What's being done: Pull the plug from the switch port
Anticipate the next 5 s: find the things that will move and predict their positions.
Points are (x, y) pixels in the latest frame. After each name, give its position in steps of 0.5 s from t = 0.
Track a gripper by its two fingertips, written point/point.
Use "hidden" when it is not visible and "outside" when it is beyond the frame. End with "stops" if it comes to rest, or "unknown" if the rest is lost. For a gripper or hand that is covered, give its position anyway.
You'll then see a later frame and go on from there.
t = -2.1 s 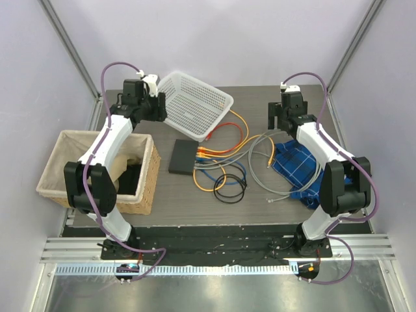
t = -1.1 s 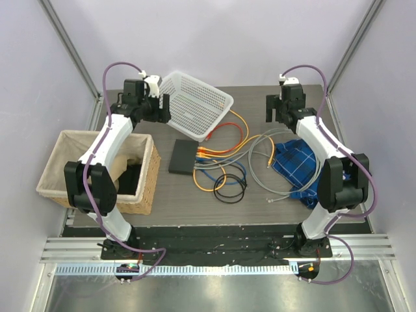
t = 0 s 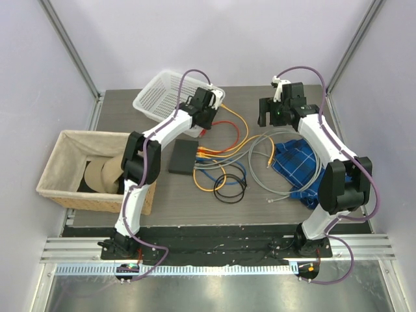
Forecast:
white perforated plastic basket: (177, 103) (134, 105) stops
blue plaid cloth: (312, 170) (312, 170) (312, 170) (312, 170) (312, 169) (311, 169) (306, 141) (305, 131) (308, 132) (312, 133) (315, 134)
black network switch: (183, 157) (183, 157) (183, 157) (183, 157) (183, 157) (183, 157) (183, 157) (185, 158) (195, 168) (205, 179) (208, 183)
red network cable: (222, 135) (221, 135) (221, 135) (221, 135) (221, 135) (221, 135) (221, 135) (221, 135) (227, 141) (234, 149) (235, 153)
short yellow network cable: (231, 132) (231, 132) (231, 132) (231, 132) (231, 132) (231, 132) (231, 132) (231, 132) (233, 137) (236, 144) (237, 148)
long yellow network cable: (230, 161) (230, 161) (230, 161) (230, 161) (230, 161) (230, 161) (230, 161) (231, 161) (242, 167) (253, 175) (255, 178)
coiled grey network cable: (274, 163) (274, 163) (274, 163) (274, 163) (274, 163) (274, 164) (272, 162) (272, 162) (280, 165) (289, 169) (292, 172)
blue network cable: (222, 171) (222, 171) (222, 171) (222, 171) (222, 171) (222, 171) (222, 171) (223, 171) (234, 178) (245, 185) (248, 188)
coiled black cable: (230, 187) (230, 187) (230, 187) (230, 187) (230, 187) (230, 187) (230, 187) (231, 187) (246, 193) (260, 200) (264, 203)
robot's left gripper: (206, 123)/(210, 125) (170, 112)/(175, 112) (183, 109)/(199, 114) (187, 134)/(201, 139) (189, 136)/(203, 139) (189, 136)/(203, 139) (182, 140)/(198, 143) (168, 143)/(186, 145) (181, 152)/(195, 154) (194, 167)/(208, 172) (181, 155)/(196, 158)
robot's right gripper: (259, 122)/(278, 121) (258, 124)/(276, 123) (254, 135)/(271, 130) (292, 150)/(307, 147) (324, 145)/(330, 145) (325, 168)/(325, 168) (311, 124)/(311, 124) (277, 106)/(289, 103) (261, 118)/(272, 116) (250, 133)/(260, 130) (235, 148)/(240, 143)

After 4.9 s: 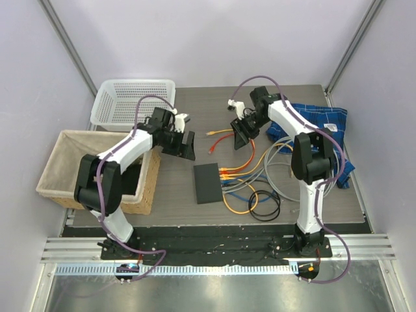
robot's left gripper: (181, 155)/(196, 158) (192, 163)/(196, 165) (195, 164)/(196, 165) (200, 168)/(200, 168) (199, 171)/(200, 171) (200, 171)/(200, 171) (200, 171)/(200, 171) (200, 172)/(200, 172) (201, 177)/(202, 177) stops
robot's right gripper: (235, 148)/(241, 144) (231, 151)/(235, 146) (226, 157)/(230, 154) (224, 158)/(227, 156) (221, 166)/(224, 165) (219, 170)/(222, 170) stops

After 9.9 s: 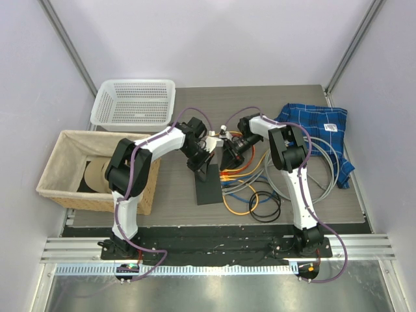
short yellow network cable: (237, 149) (237, 149) (237, 149) (235, 149) (235, 150) (246, 147) (236, 123) (220, 117) (211, 125) (210, 131) (208, 133)
robot's left gripper: (205, 181)/(205, 181) (205, 181)/(205, 182) (205, 182)/(205, 182) (204, 183)/(204, 183) (204, 184)/(204, 184) (206, 184)/(206, 185) (194, 172)/(194, 173) (182, 149)/(183, 149) (172, 138)/(173, 139) (184, 154)/(188, 156) (211, 201)/(211, 209)
robot's right gripper: (220, 171)/(223, 173) (220, 172)/(223, 173) (220, 172)/(223, 173) (219, 174)/(219, 174) (221, 175)/(221, 175) (240, 171)/(240, 171) (224, 126)/(225, 126) (196, 101)/(197, 101) (173, 124)/(181, 122) (225, 115)/(235, 115) (240, 137)/(253, 135)

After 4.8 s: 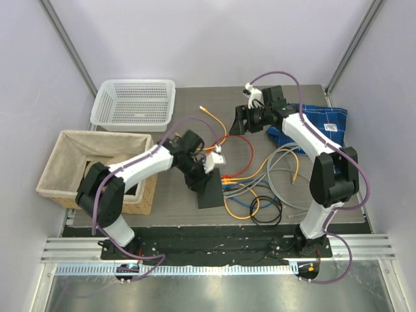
black network switch: (209, 188) (202, 178) (197, 170) stops
red network cable: (234, 155) (231, 149) (229, 144) (229, 144) (229, 144) (229, 144) (229, 144) (230, 145) (231, 146) (231, 145) (231, 138)
long yellow network cable: (257, 183) (250, 179) (245, 175) (245, 175) (245, 175) (245, 175) (245, 175) (245, 177) (245, 178) stops
coiled grey network cable: (294, 178) (288, 180) (283, 182) (283, 182) (283, 182) (283, 183) (283, 183) (284, 184) (284, 186) (284, 188) (285, 189)
blue network cable: (250, 194) (241, 189) (235, 184) stops
coiled black cable: (265, 209) (254, 205) (245, 201) (245, 201) (245, 201) (245, 201) (245, 201) (245, 203) (244, 204) stops
robot's left gripper: (203, 187)/(204, 192) (214, 192)/(215, 202) (194, 171)/(198, 180) (190, 157)/(195, 159) (190, 162)/(198, 164) (189, 162)/(198, 164) (189, 162)/(198, 164) (190, 162)/(199, 163) stops
robot's right gripper: (231, 132)/(243, 129) (244, 138)/(258, 135) (235, 137)/(247, 135) (213, 148)/(220, 148) (212, 157)/(217, 156) (212, 160)/(217, 160) (212, 162)/(215, 162) (213, 162)/(214, 162) (214, 165)/(215, 164) (215, 165)/(216, 165) (222, 164)/(223, 163)

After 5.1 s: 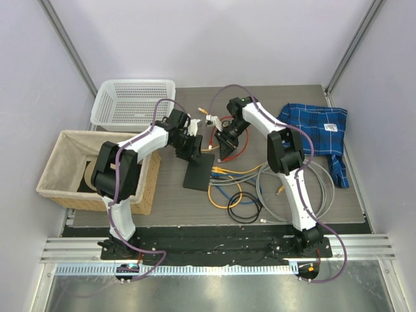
red network cable: (230, 135) (235, 112) (229, 111) (226, 122) stops
coiled grey network cable: (285, 189) (285, 189) (285, 189) (285, 189) (285, 189) (285, 189) (285, 189) (286, 192) (287, 195) (288, 198) (290, 199)
robot's right gripper: (221, 159)/(222, 158) (221, 130)/(221, 130) (208, 117)/(209, 116) (212, 122)/(222, 114) (216, 157)/(223, 149) (216, 169)/(220, 165) (213, 168)/(215, 166) (213, 169)/(215, 168) (214, 169)/(214, 169) (217, 173)/(218, 173) (219, 174)/(219, 174)

